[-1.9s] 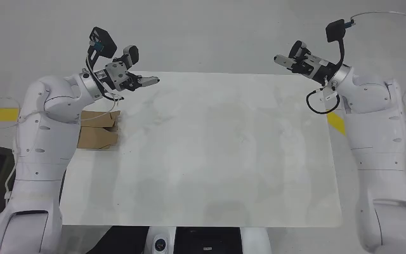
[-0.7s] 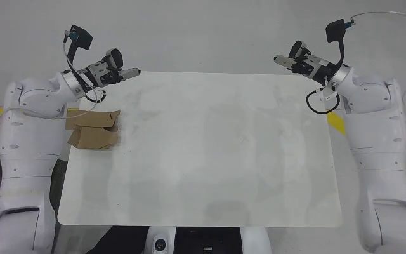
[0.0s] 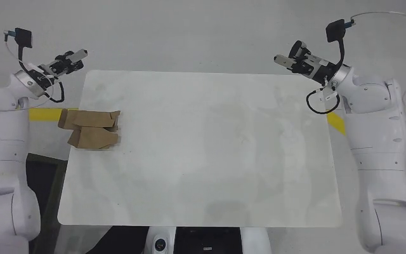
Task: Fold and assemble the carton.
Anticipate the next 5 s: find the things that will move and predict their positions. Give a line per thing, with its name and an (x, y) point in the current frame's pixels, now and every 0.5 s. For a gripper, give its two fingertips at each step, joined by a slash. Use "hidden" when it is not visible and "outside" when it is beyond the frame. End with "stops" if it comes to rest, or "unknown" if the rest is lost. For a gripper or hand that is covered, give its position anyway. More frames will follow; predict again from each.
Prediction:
brown cardboard carton: (92, 128) (92, 128) (92, 128) (93, 121) (95, 113) (96, 106) (124, 95) (151, 84) (176, 99) (187, 113) (195, 126)
robot's left gripper: (78, 57)/(85, 51) (57, 75)/(64, 64) (52, 106)/(67, 92) (57, 121)/(75, 107) (69, 117)/(73, 113) (67, 85)/(67, 85) (74, 54)/(74, 54) (122, 51)/(122, 51) (157, 68)/(157, 68) (178, 85)/(178, 85) (186, 96)/(186, 96)
robot's right gripper: (275, 59)/(289, 47) (275, 59)/(289, 47) (275, 59)/(289, 47) (275, 59)/(289, 47) (275, 59)/(289, 47) (275, 59)/(289, 47) (275, 59)/(289, 47) (275, 59)/(289, 47) (275, 59)/(289, 47) (251, 83)/(261, 63) (219, 110)/(221, 85)

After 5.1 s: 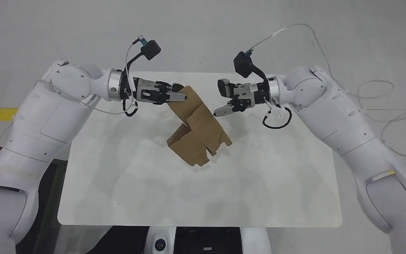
brown cardboard carton: (197, 129) (197, 128) (196, 129) (198, 123) (208, 91) (213, 71) (210, 69) (209, 69) (203, 80) (203, 112) (204, 129)
robot's left gripper: (187, 97)/(187, 97) (187, 96)/(187, 96) (187, 98)/(187, 99) (181, 82)/(179, 96) (165, 69)/(160, 82) (179, 82)/(177, 86) (188, 89)/(186, 91) (192, 92)/(192, 92) (184, 93)/(184, 93) (182, 124)/(182, 124) (183, 134)/(183, 134)
robot's right gripper: (216, 116)/(216, 89) (202, 130)/(199, 106) (192, 122)/(192, 122) (194, 118)/(194, 118) (213, 80)/(213, 80) (221, 60)/(221, 60) (218, 61)/(217, 61) (218, 59)/(218, 59) (233, 62)/(228, 62) (238, 88)/(238, 88) (238, 109)/(235, 109)

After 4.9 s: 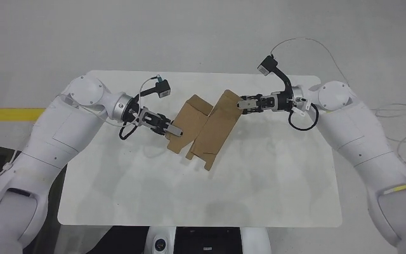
brown cardboard carton: (204, 129) (206, 131) (205, 131) (205, 130) (205, 113) (205, 99) (203, 94) (201, 90) (200, 88) stops
robot's left gripper: (183, 134)/(183, 134) (184, 136)/(184, 136) (184, 136)/(184, 136) (183, 135)/(183, 134) (176, 116)/(175, 115) (175, 105)/(173, 93) (173, 102)/(168, 86) (171, 96)/(164, 79) (173, 92)/(168, 73) (176, 90)/(175, 80) (177, 91)/(177, 85)
robot's right gripper: (239, 105)/(236, 105) (230, 114)/(229, 113) (226, 114)/(225, 114) (226, 114)/(226, 114) (229, 101)/(229, 101) (224, 88)/(224, 88) (223, 80)/(223, 80) (221, 82)/(221, 82) stops

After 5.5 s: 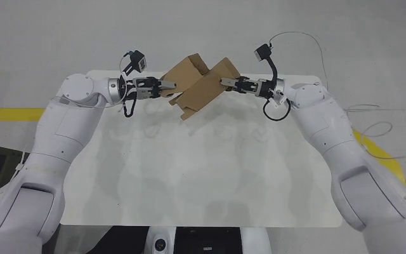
brown cardboard carton: (199, 85) (183, 86) (185, 98) (188, 104) (190, 108) (192, 109) (193, 109) (191, 108) (188, 108) stops
robot's left gripper: (176, 85)/(176, 85) (174, 85)/(174, 85) (178, 99)/(178, 99) (179, 107)/(179, 107) stops
robot's right gripper: (220, 81)/(221, 80) (230, 79)/(230, 70) (204, 98)/(203, 92) (204, 99)/(204, 94) (200, 99)/(200, 95) (190, 104)/(191, 102) (190, 104)/(191, 102) (190, 104)/(191, 102) (197, 105)/(196, 101) stops

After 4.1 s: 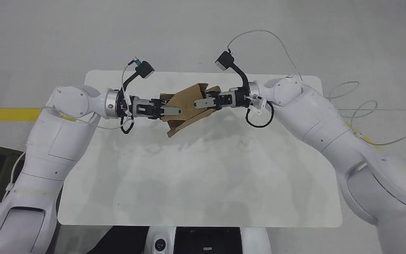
brown cardboard carton: (188, 108) (187, 108) (186, 108) (185, 107) (184, 107) (184, 108) (189, 110) (192, 111) (195, 111) (197, 111) (195, 105)
robot's left gripper: (181, 111)/(181, 112) (181, 111)/(181, 112) (179, 110)/(179, 110) (173, 107)/(173, 107) (173, 108)/(173, 108) (176, 111)/(176, 111) (178, 114)/(178, 114) (179, 116)/(179, 116) (179, 117)/(179, 117) (177, 112)/(175, 116) (172, 110)/(159, 114)
robot's right gripper: (197, 105)/(196, 101) (197, 105)/(196, 101) (196, 105)/(195, 101) (204, 100)/(202, 96) (207, 86)/(209, 83) (200, 104)/(201, 100) (194, 107)/(195, 103) (191, 106)/(191, 104) (189, 107)/(189, 107) (190, 107)/(190, 107) (187, 99)/(188, 99)

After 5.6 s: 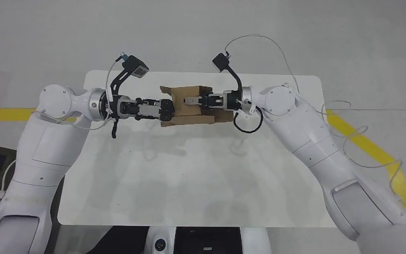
brown cardboard carton: (193, 107) (189, 110) (190, 114) (190, 117) (184, 124) (183, 122) (189, 108) (193, 96) (192, 91) (188, 88) (185, 86)
robot's left gripper: (174, 111)/(159, 112) (178, 106)/(170, 110) (172, 102)/(163, 105) (167, 99)/(162, 97) (169, 101)/(163, 98) (170, 101)/(164, 97) (169, 100)/(164, 98) (172, 106)/(168, 106) (177, 113)/(172, 115) stops
robot's right gripper: (184, 101)/(184, 101) (178, 104)/(178, 104) (184, 102)/(185, 102) (183, 113)/(183, 113) (176, 124)/(176, 124) (175, 121)/(175, 121) (184, 103)/(184, 103) (191, 90)/(191, 90) (191, 84)/(191, 84) (181, 88)/(181, 87) (180, 88)/(180, 88)

